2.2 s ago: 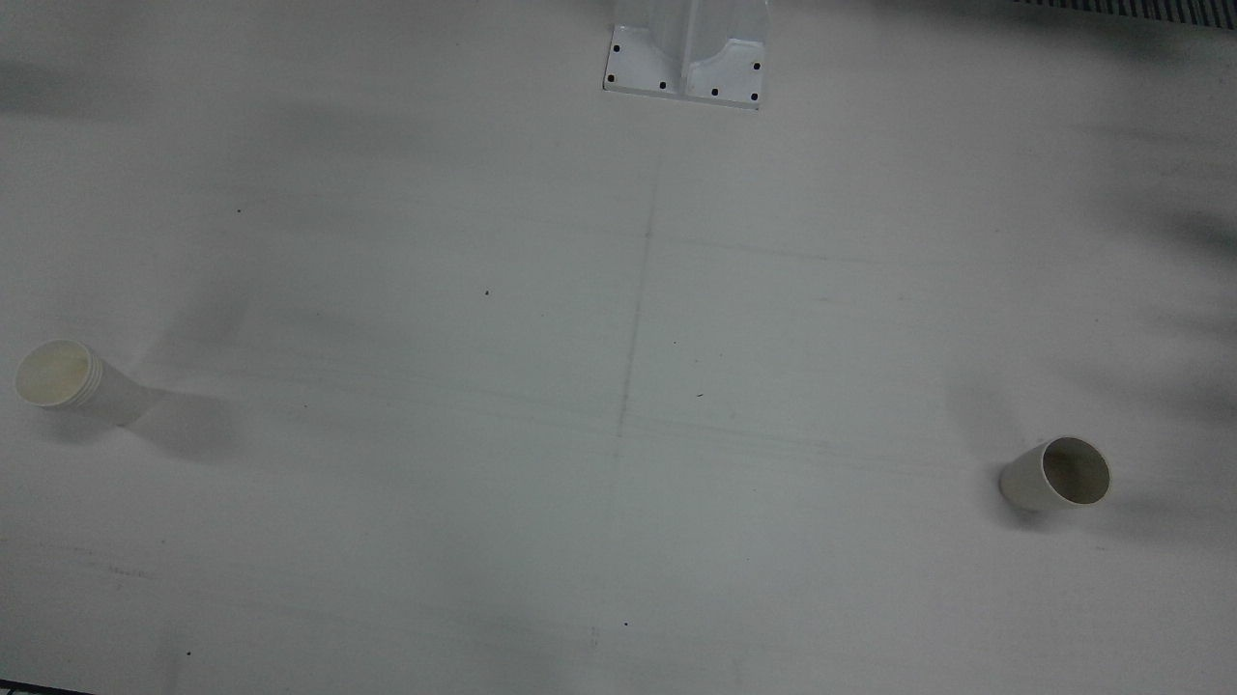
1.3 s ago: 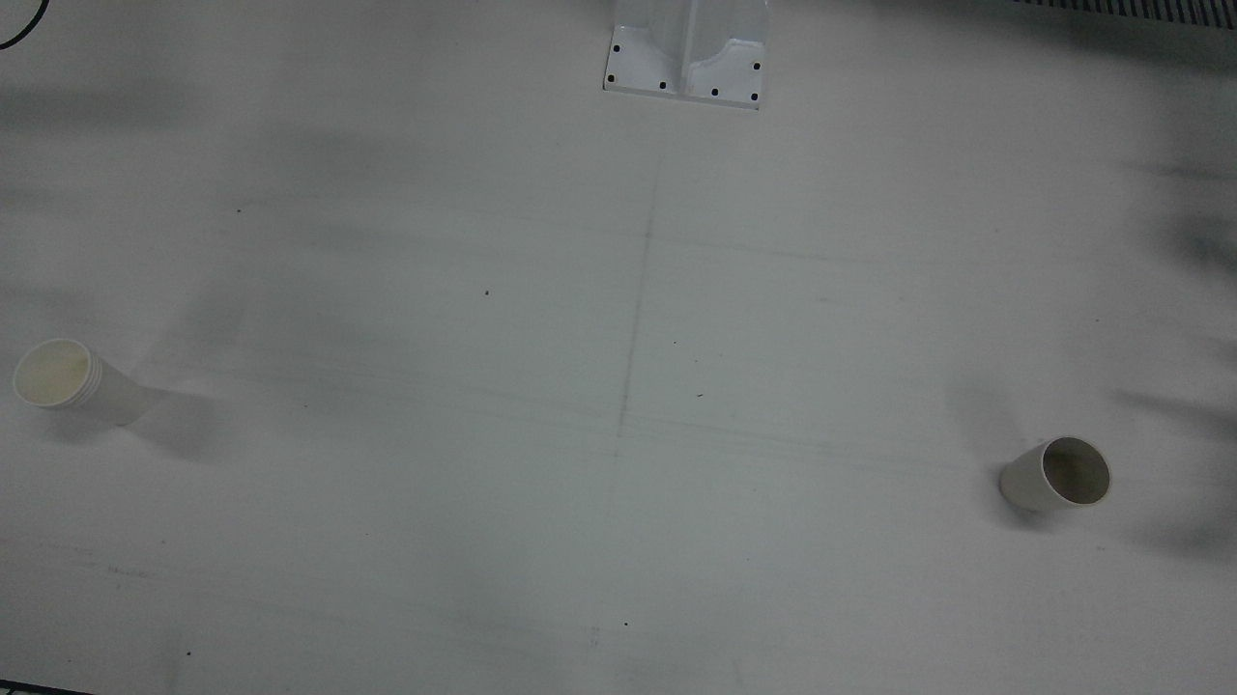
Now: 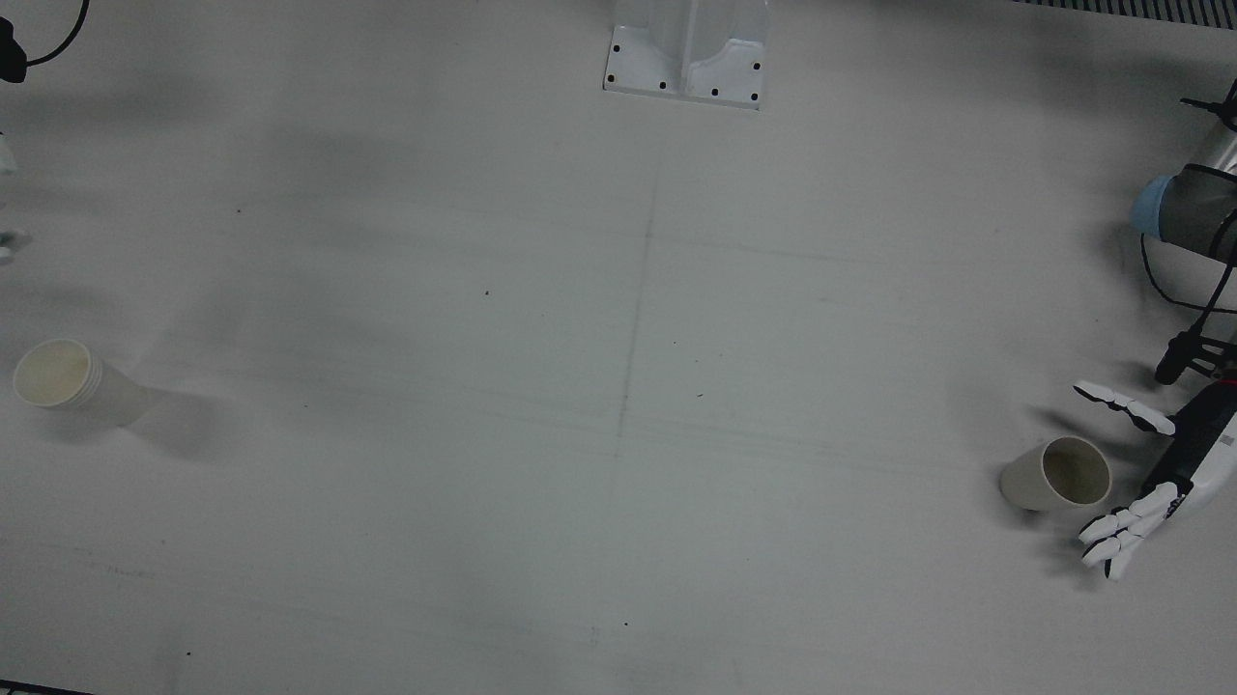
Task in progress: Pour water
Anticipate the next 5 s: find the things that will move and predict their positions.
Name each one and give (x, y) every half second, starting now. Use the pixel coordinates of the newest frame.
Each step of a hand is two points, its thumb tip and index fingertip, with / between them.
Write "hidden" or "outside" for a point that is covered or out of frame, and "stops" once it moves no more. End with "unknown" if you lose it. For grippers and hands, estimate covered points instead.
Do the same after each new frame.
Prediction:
left robot hand: (15, 168)/(12, 237) outside outside outside outside outside outside outside outside (106, 297)/(29, 415) (103, 298)/(28, 414)
right robot hand: (1075, 386)/(1080, 539) (1055, 402)/(1062, 549) (1037, 415)/(1044, 554) (1032, 415)/(1035, 523) (1026, 415)/(1025, 492) (1041, 426)/(1023, 485) (1042, 439)/(1028, 487) (1029, 451)/(1037, 492) (1023, 446)/(1032, 487) (1017, 441)/(1025, 481) (1013, 438)/(1021, 477)

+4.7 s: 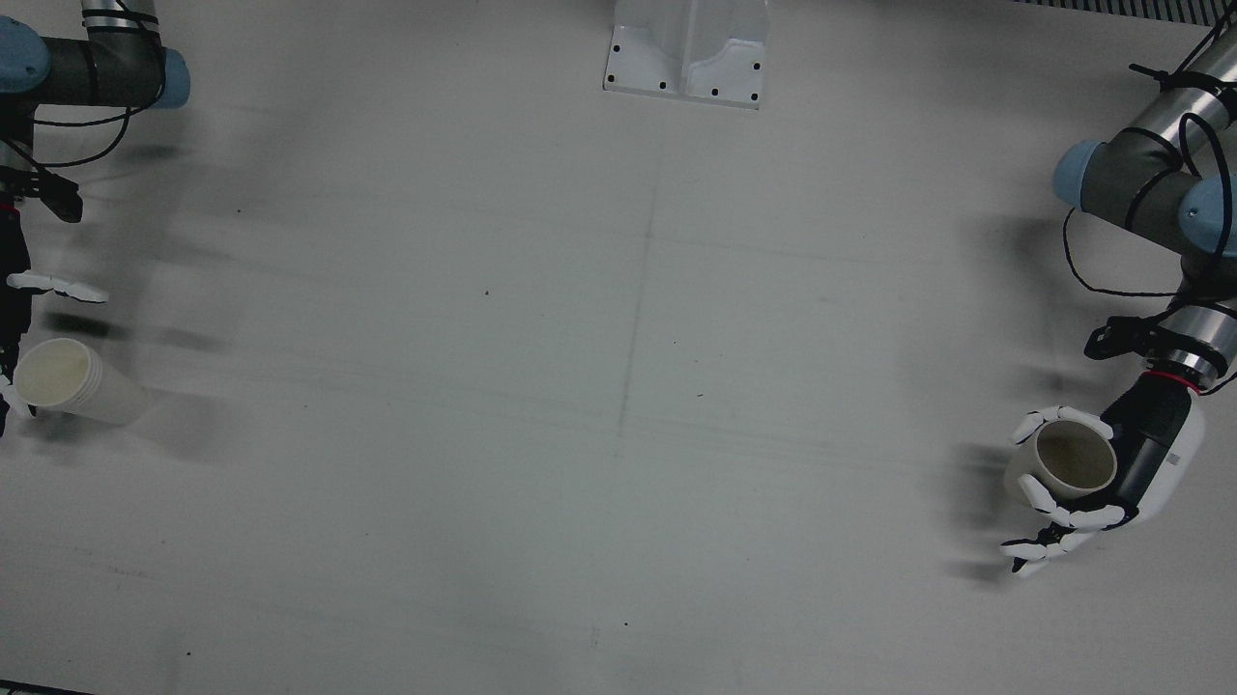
stack of white paper cups: (81, 382) (81, 382) (81, 382) (84, 380) (87, 377) (89, 375) hidden hidden hidden hidden (382, 55)
single paper cup: (1061, 463) (1058, 462) (1056, 460) (1052, 460) (1048, 461) (1031, 455) (982, 433) (933, 411) (860, 375) (785, 338) (735, 314)
left robot hand: (106, 297)/(29, 415) (101, 299)/(27, 413) (95, 301)/(25, 411) (113, 326)/(60, 411) (134, 355)/(100, 410) (149, 375)/(128, 409) outside outside outside outside (346, 28)/(413, 135)
right robot hand: (1015, 438)/(1023, 479) (1012, 437)/(1020, 476) (1009, 436)/(1017, 473) (1004, 437)/(1013, 474) (999, 438)/(1010, 474) (981, 432)/(991, 468) (934, 411)/(938, 446) (886, 389)/(885, 424) (826, 349)/(811, 386) (764, 308)/(737, 348) (724, 281)/(687, 321)

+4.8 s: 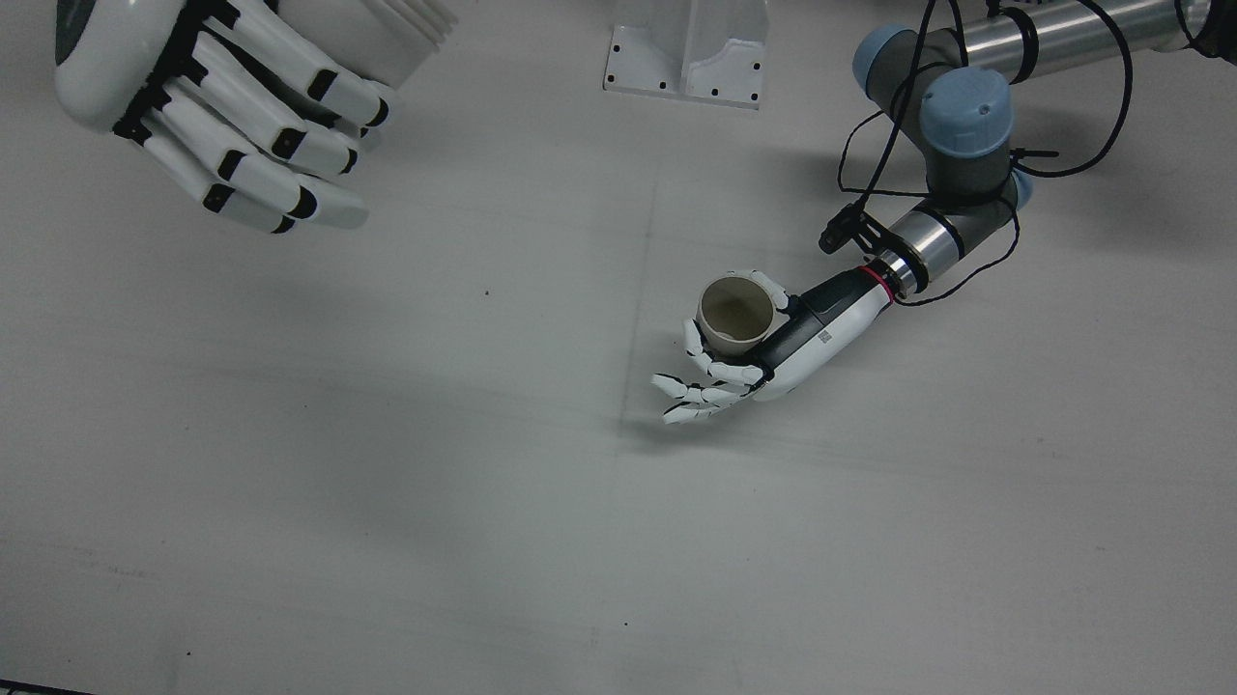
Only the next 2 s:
stack of white paper cups: (356, 27) (430, 105) (504, 184) (302, 181) (176, 174)
single paper cup: (736, 315) (734, 312) (731, 309) (780, 328) (810, 340)
left robot hand: (319, 4)/(390, 108) (396, 73)/(454, 184) (474, 142)/(518, 259) (336, 182)/(332, 242) (247, 201)/(216, 226)
right robot hand: (725, 282)/(688, 322) (722, 278)/(686, 319) (719, 275)/(684, 315) (757, 299)/(734, 334) (779, 315)/(763, 346)

